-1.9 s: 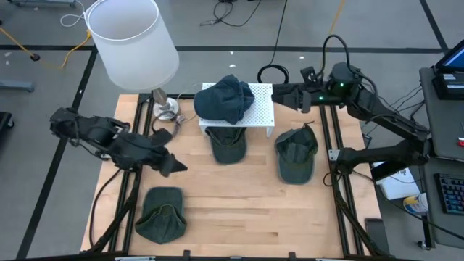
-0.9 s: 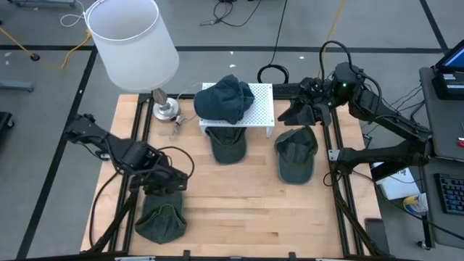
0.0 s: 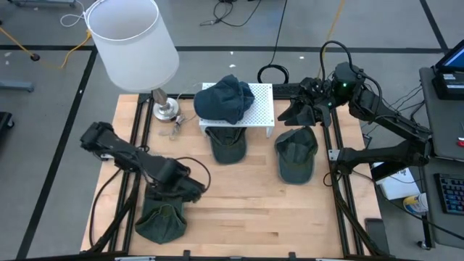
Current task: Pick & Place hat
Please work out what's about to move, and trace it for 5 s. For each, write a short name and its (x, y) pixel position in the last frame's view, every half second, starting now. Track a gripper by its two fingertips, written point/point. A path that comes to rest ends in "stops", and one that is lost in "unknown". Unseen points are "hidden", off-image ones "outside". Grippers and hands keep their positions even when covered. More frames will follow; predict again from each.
dark green baseball cap: (161, 215) (161, 215) (161, 215) (161, 216) (164, 219) (171, 224) (167, 230) (178, 224) (192, 212) (200, 209) (207, 208)
robot's left gripper: (163, 200)/(179, 200) (175, 205)/(189, 206) (173, 207)/(186, 208) (178, 208)/(179, 208) (180, 210)/(181, 210) (182, 209)/(182, 209) (170, 218)/(170, 218) (178, 207)/(178, 207) (191, 188)/(191, 188) (200, 187)/(200, 187) (202, 185)/(202, 185)
robot's right gripper: (285, 123)/(279, 119) (285, 123)/(279, 119) (285, 123)/(279, 120) (285, 123)/(279, 120) (285, 125)/(278, 120) (285, 125)/(278, 119) (268, 136)/(264, 130) (252, 164)/(249, 157) (245, 186)/(243, 178) (240, 196)/(236, 187) (239, 194)/(239, 194)

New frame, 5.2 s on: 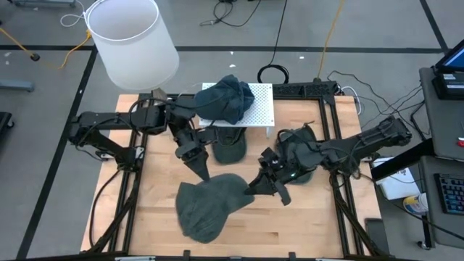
dark green baseball cap: (211, 207) (228, 183) (245, 160) (254, 143) (256, 138) (256, 140) (256, 142) (247, 149) (221, 165) (239, 134) (243, 122)
robot's left gripper: (207, 182)/(206, 181) (224, 163)/(222, 165) (224, 148)/(224, 154) (216, 142)/(218, 146) (222, 140)/(223, 144) (223, 141)/(225, 145) (226, 146)/(226, 151) (226, 151)/(225, 151) (222, 158)/(222, 158) (230, 126)/(230, 126) (247, 107)/(247, 107)
robot's right gripper: (245, 193)/(245, 193) (265, 179)/(265, 179) (276, 158)/(276, 158) (287, 142)/(287, 142) (289, 137)/(289, 137) (291, 140)/(291, 139) (290, 140)/(290, 140) (290, 141)/(289, 139) (298, 141)/(299, 135) (306, 137)/(307, 130) (312, 129)/(312, 121)

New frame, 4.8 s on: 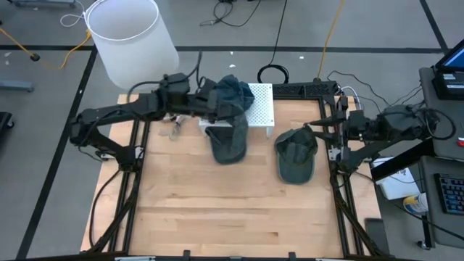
dark green baseball cap: (234, 129) (257, 110) (256, 94) stops
robot's left gripper: (241, 112)/(241, 112) (261, 92)/(261, 92) (258, 73)/(258, 73) (259, 78)/(259, 78) (251, 79)/(251, 79) (252, 74)/(252, 74) (249, 76)/(249, 76) (248, 79)/(248, 79) (242, 84)/(243, 84) (240, 87)/(244, 86) (233, 87)/(240, 84)

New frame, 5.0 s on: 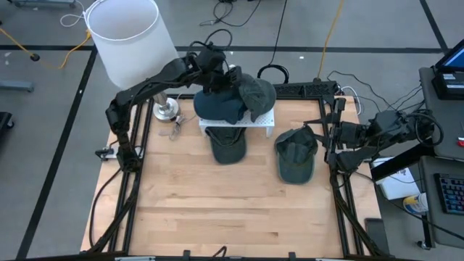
robot's left gripper: (233, 87)/(240, 84) (244, 81)/(250, 79) (247, 81)/(253, 80) (253, 84)/(258, 84) (252, 85)/(257, 86) (250, 82)/(255, 83) (250, 82)/(255, 84) (250, 82)/(255, 83) (251, 81)/(256, 82) (246, 85)/(252, 87) (242, 86)/(249, 88)
robot's right gripper: (302, 131)/(303, 123) (294, 119)/(297, 111) (282, 89)/(285, 85) (277, 81)/(280, 80) (275, 83)/(279, 83) (271, 89)/(273, 89) (270, 90)/(272, 91) (272, 94)/(272, 94) (273, 95)/(273, 95) (278, 86)/(278, 86) (279, 89)/(279, 89)

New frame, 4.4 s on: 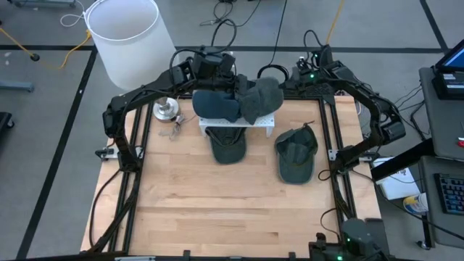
robot's left gripper: (249, 83)/(255, 84) (242, 86)/(248, 88) (244, 83)/(250, 85) (245, 83)/(251, 84) (245, 83)/(251, 85) (245, 84)/(251, 85) (247, 87)/(253, 89) (248, 88)/(253, 90) (250, 95)/(256, 97) (247, 122)/(253, 126) (234, 154)/(239, 161)
robot's right gripper: (278, 86)/(278, 86) (279, 86)/(279, 86) (276, 95)/(277, 96) (275, 92)/(277, 97) (278, 92)/(280, 97) (290, 94)/(293, 98) (303, 121)/(309, 120) (303, 137)/(311, 135) (289, 153)/(297, 151) (279, 170)/(288, 168) (274, 165)/(282, 163)

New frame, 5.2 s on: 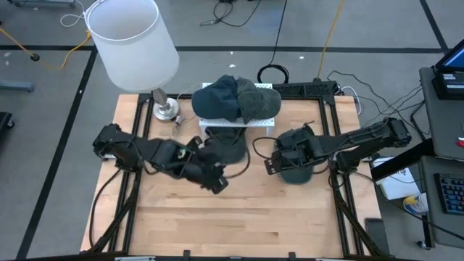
dark green baseball cap: (296, 154) (296, 154) (297, 153) (292, 157) (279, 168) (277, 183) (276, 190) (277, 193) (278, 195) (276, 200) (266, 169)
robot's left gripper: (221, 157)/(226, 165) (213, 168)/(218, 176) (212, 170)/(217, 178) (211, 171)/(216, 180) (211, 174)/(215, 182) (221, 185)/(225, 194) (240, 199)/(243, 209) (259, 202)/(259, 214) (272, 192)/(268, 202) (262, 184)/(253, 193) (244, 148)/(244, 160)
robot's right gripper: (274, 164)/(281, 162) (277, 166)/(284, 164) (280, 167)/(287, 165) (286, 169)/(286, 169) (283, 183)/(283, 183) (294, 189)/(294, 189) (311, 202)/(311, 202) (317, 203)/(317, 202) (315, 196)/(315, 195) (321, 200)/(320, 199) (297, 173)/(297, 173)

